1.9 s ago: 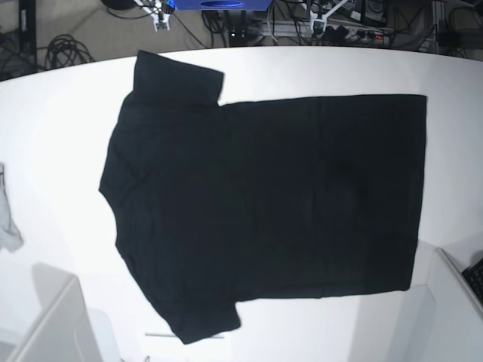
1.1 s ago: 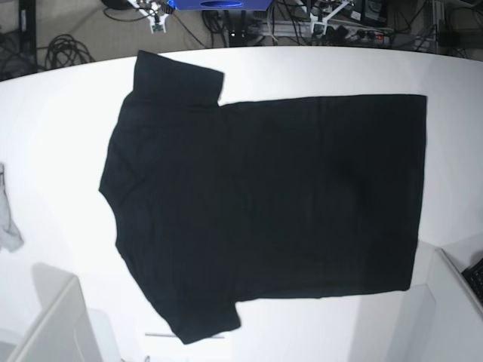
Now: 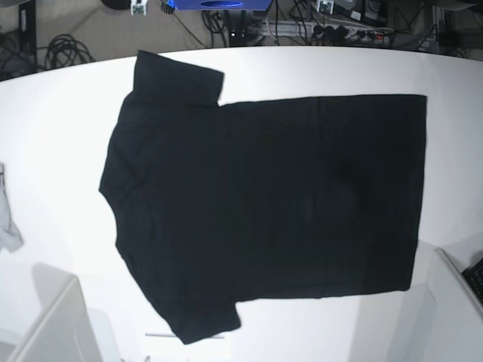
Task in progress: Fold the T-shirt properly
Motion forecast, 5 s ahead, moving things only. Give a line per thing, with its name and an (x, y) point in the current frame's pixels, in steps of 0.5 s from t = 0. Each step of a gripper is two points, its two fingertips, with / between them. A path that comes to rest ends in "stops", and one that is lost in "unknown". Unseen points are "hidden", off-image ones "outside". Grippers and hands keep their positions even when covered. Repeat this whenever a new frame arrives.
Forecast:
robot's left gripper: outside outside (367, 23)/(367, 23) (389, 57)/(389, 57) (451, 69)/(422, 78) (460, 84)/(437, 95) (460, 84)/(438, 95) (448, 89)/(429, 103) (430, 106)/(412, 119) (414, 111)/(411, 113) (407, 104)/(406, 104)
robot's right gripper: outside outside (82, 27)/(82, 27) (101, 85)/(101, 85) (142, 103)/(123, 96) (134, 98)/(117, 89) (153, 94)/(137, 88) (150, 85)/(149, 85) (150, 85)/(150, 84) (150, 85)/(149, 84) (144, 81)/(144, 81)

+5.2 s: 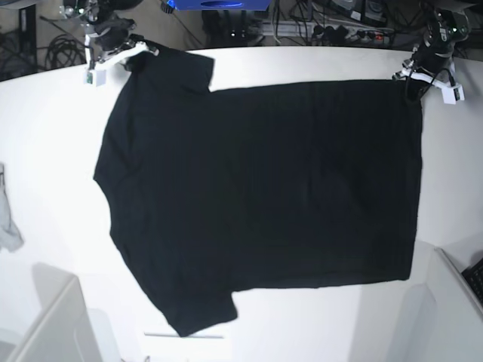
black T-shirt: (255, 185) (253, 171) (253, 173) (254, 183) (255, 193) (256, 204) (256, 208) stops
robot's left gripper: (409, 99)/(408, 99) (408, 82)/(407, 82) (413, 107)/(412, 108) (416, 126)/(415, 126) (417, 144)/(417, 145) (418, 150)/(417, 150) (422, 161)/(422, 162) (421, 168)/(420, 168) (414, 174)/(413, 174) (425, 179)/(410, 187) (460, 144)/(439, 159)
robot's right gripper: (135, 74)/(134, 73) (134, 59)/(134, 59) (130, 93)/(129, 93) (133, 127)/(133, 127) (127, 166)/(126, 166) (129, 184)/(128, 184) (127, 196)/(126, 196) (139, 211)/(138, 211) (138, 207)/(137, 207) (146, 212)/(127, 205) (110, 182)/(95, 168)

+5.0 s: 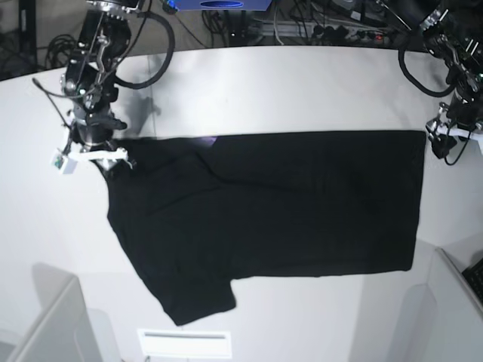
black T-shirt: (257, 210) (257, 210) (257, 210) (257, 210) (258, 210) (262, 189) (261, 171) (261, 153) (261, 141) stops
robot's left gripper: (460, 144)/(439, 159) (442, 122)/(424, 137) (430, 141)/(414, 157) (420, 150)/(408, 161) (414, 150)/(413, 151) (424, 129)/(422, 130) (424, 100)/(422, 101) (425, 92)/(424, 92) (424, 83)/(423, 84) (425, 81)/(418, 84) (481, 83)/(459, 97)
robot's right gripper: (110, 182)/(95, 168) (113, 144)/(106, 127) (111, 152)/(105, 135) (105, 163)/(98, 146) (107, 151)/(106, 150) (103, 132)/(102, 131) (98, 110)/(97, 109) (99, 82)/(98, 81) (99, 79)/(98, 78) (100, 80)/(97, 76) (78, 98)/(71, 85)

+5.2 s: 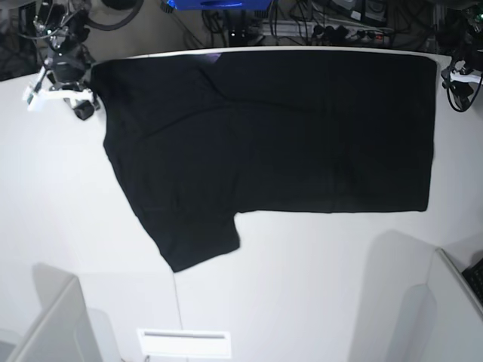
robot's left gripper: outside/(461, 109) (464, 134)/(464, 134) (440, 155)/(440, 155) (448, 169)/(448, 169) (451, 164)/(440, 167) (460, 172)/(436, 181) (443, 197)/(421, 206) (435, 210)/(413, 220) (428, 211)/(421, 214) (426, 207)/(425, 207) (435, 204)/(434, 204)
robot's right gripper: (80, 121)/(72, 109) (105, 185)/(94, 175) (129, 225)/(117, 216) (143, 248)/(124, 238) (159, 242)/(138, 235) (157, 235)/(156, 235) (158, 235)/(157, 235) (158, 235)/(157, 235) (157, 234)/(156, 234) (154, 235)/(153, 235) (161, 243)/(160, 243)

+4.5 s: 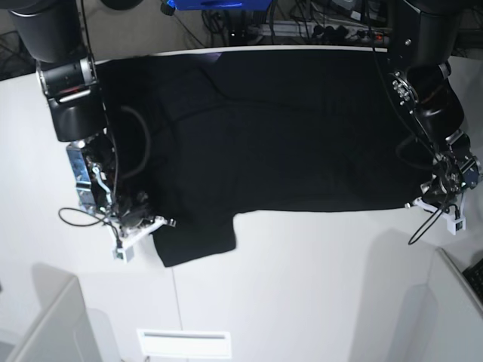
black T-shirt: (260, 140) (260, 138) (262, 133) (262, 125) (262, 117) (263, 110) (263, 103) (264, 99) (265, 97) stops
robot's left gripper: (426, 207)/(425, 207) (435, 204)/(434, 204) (440, 195)/(439, 195) (441, 190)/(440, 190) (451, 172)/(450, 172) (452, 168)/(451, 168) (451, 145)/(450, 145) (455, 126)/(454, 126) (453, 117)/(452, 116) (459, 107)/(442, 104) (441, 110)/(430, 110)
robot's right gripper: (154, 235)/(153, 235) (161, 243)/(160, 243) (142, 229)/(141, 229) (123, 211)/(122, 210) (130, 189)/(129, 189) (113, 176)/(112, 176) (114, 155)/(113, 155) (113, 129)/(113, 128) (117, 110)/(117, 110) (118, 99)/(117, 99) (108, 117)/(108, 117)

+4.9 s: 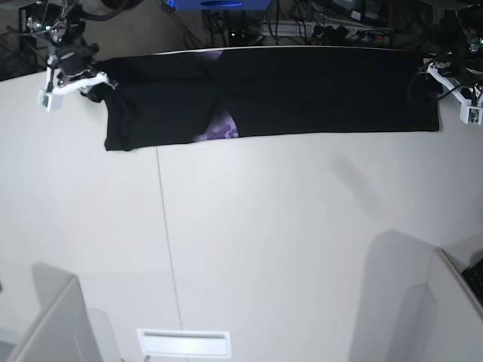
black T-shirt: (266, 95) (265, 96) (265, 96) (267, 103) (269, 109) (269, 132) (269, 133) (269, 134) (269, 134) (273, 133) (286, 133)
robot's left gripper: (457, 104)/(428, 101) (429, 112)/(429, 112) (415, 111)/(415, 111) (414, 107)/(414, 107) (413, 120)/(413, 120) (412, 147)/(412, 147) (424, 154)/(424, 154) (455, 132)/(455, 132) (451, 126)/(423, 135) (425, 137)/(415, 139) (427, 136)/(425, 136)
robot's right gripper: (97, 105)/(91, 101) (113, 149)/(112, 149) (100, 147)/(100, 147) (111, 128)/(111, 128) (119, 118)/(119, 118) (116, 148)/(116, 148) (103, 164)/(103, 164) (106, 149)/(106, 149) (132, 147)/(132, 147) (141, 149)/(141, 149) (123, 147)/(123, 147)

